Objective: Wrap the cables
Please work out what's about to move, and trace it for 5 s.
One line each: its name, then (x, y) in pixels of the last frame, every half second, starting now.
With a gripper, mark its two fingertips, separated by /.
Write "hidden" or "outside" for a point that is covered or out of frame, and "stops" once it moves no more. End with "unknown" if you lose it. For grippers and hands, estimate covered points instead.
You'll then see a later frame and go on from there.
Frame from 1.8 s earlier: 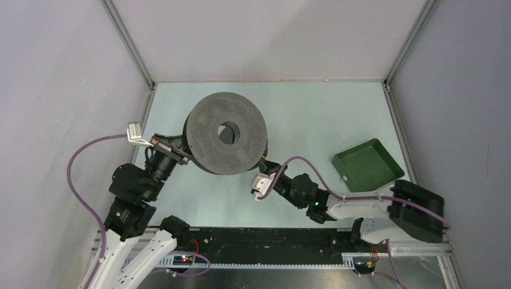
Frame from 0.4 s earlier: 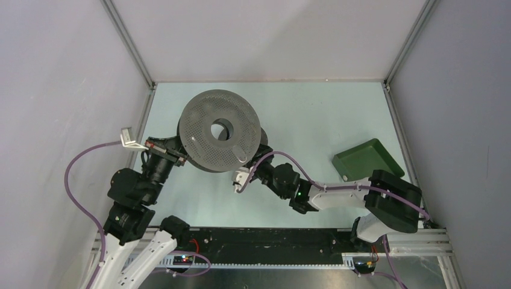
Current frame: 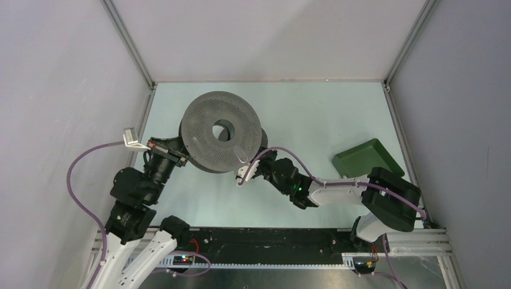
dark gray perforated spool: (220, 132) (220, 132) (224, 145) (226, 154) (232, 154) (236, 138) (232, 135) (232, 133) (238, 141) (244, 147) (246, 149)
thin yellow cable: hidden (225, 149) (217, 152) (227, 141) (233, 138) (233, 135) hidden hidden hidden hidden hidden
robot's left gripper: (199, 129)/(199, 129) (200, 127)/(200, 127) (211, 135)/(211, 135) (219, 145)/(219, 145) (219, 141)/(219, 141) (216, 125)/(216, 125) (210, 124)/(210, 124) (210, 122)/(210, 122) (217, 128)/(217, 128) (227, 134)/(227, 134) (227, 134)/(227, 134)
robot's right gripper: (254, 145)/(254, 144) (244, 169)/(244, 169) (233, 170)/(233, 170) (249, 127)/(249, 127) (267, 135)/(267, 135) (265, 130)/(265, 130) (265, 128)/(265, 127) (269, 140)/(269, 137) (290, 144)/(291, 136) (285, 139)/(286, 131) (284, 140)/(284, 134)

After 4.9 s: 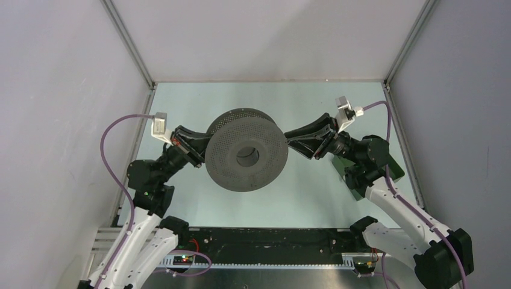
dark gray perforated spool: (246, 149) (245, 149) (241, 146) (236, 140) (232, 133) (229, 128) (228, 126) stops
robot's left gripper: (227, 134)/(227, 134) (226, 134)/(226, 134) (222, 131)/(222, 131) (216, 128)/(216, 128) (213, 126)/(213, 126) (213, 125)/(213, 125) (212, 125)/(212, 125) stops
robot's right gripper: (284, 139)/(284, 134) (276, 144)/(274, 139) (265, 151)/(263, 145) (250, 144)/(250, 142) (269, 132)/(268, 129) (268, 133)/(267, 131) (254, 138)/(253, 137) (241, 138)/(240, 137) (235, 140)/(235, 139) (245, 157)/(244, 155) (273, 153)/(273, 149)

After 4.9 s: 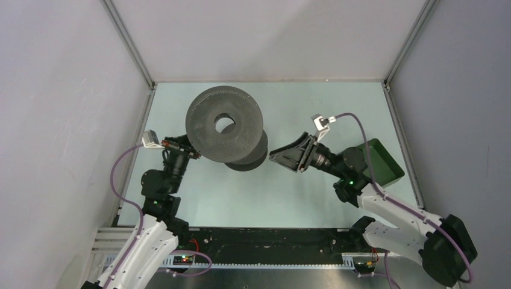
dark gray perforated spool: (224, 125) (228, 127) (232, 129) (233, 130) (234, 133) (236, 137) (239, 137) (247, 131) (271, 120) (298, 117) (297, 125)
robot's left gripper: (207, 124)/(207, 124) (213, 127)/(213, 127) (214, 128)/(214, 128) (215, 128)/(215, 128) (218, 130)/(218, 130) (220, 138)/(220, 137) (221, 143)/(221, 142) (220, 145)/(220, 144) (219, 145)/(219, 143) (209, 129)/(226, 133) (198, 136)/(220, 144)
robot's right gripper: (270, 155)/(270, 152) (267, 139)/(267, 138) (268, 134)/(268, 134) (272, 132)/(272, 131) (261, 134)/(261, 134) (255, 135)/(255, 135) (257, 134)/(257, 134) (266, 128)/(266, 128) (287, 120)/(287, 120) (314, 115)/(314, 115) (309, 125)/(309, 125)

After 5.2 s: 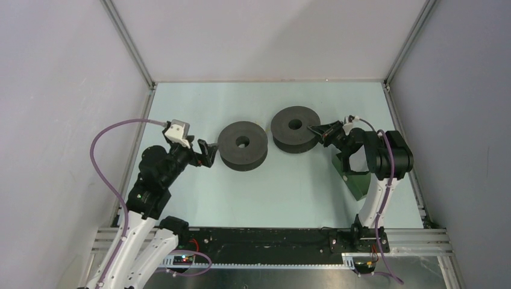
dark gray perforated spool: (295, 129) (300, 125) (300, 118) (292, 117) (274, 142) (271, 144) (274, 145) (276, 140) (274, 127) (271, 115) (268, 111)
thin yellow cable: (283, 130) (288, 128) (291, 127) (288, 134) (274, 155) (272, 157) hidden hidden (277, 139) (277, 130) (276, 126)
robot's left gripper: (195, 137)/(217, 143) (193, 137)/(215, 142) (204, 131)/(223, 133) (226, 128)/(240, 131) (238, 118)/(245, 121) (247, 136)/(251, 140) (249, 138)/(249, 138) (250, 133)/(250, 133) (247, 124)/(247, 124) (243, 115)/(243, 115) (239, 112)/(239, 112)
robot's right gripper: (308, 125)/(308, 126) (314, 125)/(314, 125) (322, 108)/(322, 108) (313, 112)/(313, 112) (291, 137)/(291, 137) (289, 137)/(289, 137) (290, 137)/(290, 138) (300, 127)/(299, 128) (315, 121)/(317, 120) (289, 164)/(296, 153) (279, 159)/(287, 148)

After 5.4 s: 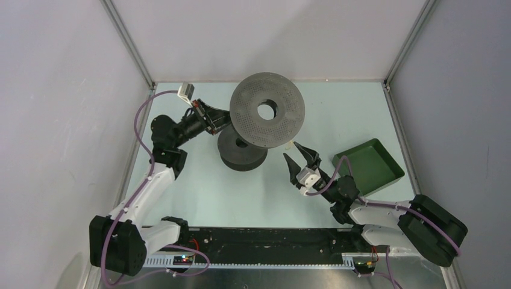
dark gray perforated spool: (267, 110) (265, 106) (259, 102) (251, 117) (250, 132) (251, 144) (255, 149) (258, 147) (259, 141) (258, 132) (256, 127)
thin yellow cable: (275, 125) (274, 123) (267, 125) (253, 135) (245, 142) (249, 136) (259, 134) hidden hidden hidden hidden
robot's left gripper: (239, 113)/(239, 113) (238, 111)/(238, 111) (229, 106)/(229, 106) (228, 120)/(228, 120) (230, 133)/(230, 133) (234, 136)/(234, 136) (238, 139)/(238, 139) (240, 133)/(240, 133) (240, 122)/(240, 122) (235, 113)/(235, 113) (231, 110)/(231, 110)
robot's right gripper: (284, 152)/(293, 142) (284, 144)/(287, 140) (274, 148)/(274, 148) (256, 149)/(256, 149) (246, 149)/(246, 149) (256, 123)/(256, 123) (275, 122)/(275, 122) (283, 131)/(283, 131) (280, 130)/(280, 130) (277, 121)/(277, 121) (273, 116)/(273, 116)

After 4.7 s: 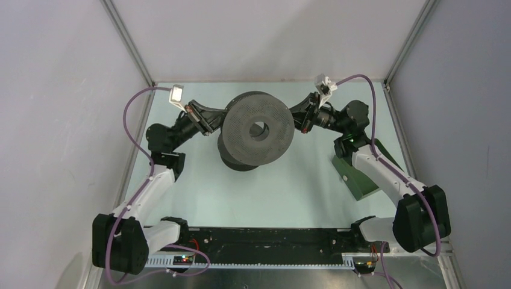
dark gray perforated spool: (257, 129) (256, 126) (255, 125) (255, 127) (253, 127) (252, 132) (251, 135) (249, 137) (249, 137) (248, 135) (241, 123)
thin yellow cable: hidden hidden hidden (270, 139) (263, 144) hidden hidden (259, 151) (260, 151) (261, 151) (258, 147)
robot's left gripper: (233, 111)/(233, 111) (230, 109)/(230, 109) (229, 110)/(229, 110) (230, 111)/(230, 111) (228, 110)/(228, 110) (228, 112)/(228, 112) (228, 113)/(228, 113) (228, 113)/(228, 113) (228, 113)/(228, 113) (227, 112)/(227, 112) (214, 105)/(214, 105)
robot's right gripper: (277, 115)/(277, 115) (269, 118)/(269, 118) (276, 113)/(276, 112) (282, 112)/(283, 111) (292, 116)/(295, 113) (291, 138)/(295, 127) (285, 143)/(287, 130) (272, 147)/(272, 138) (273, 144)/(273, 138) (271, 150)/(271, 149) (261, 157)/(261, 157)

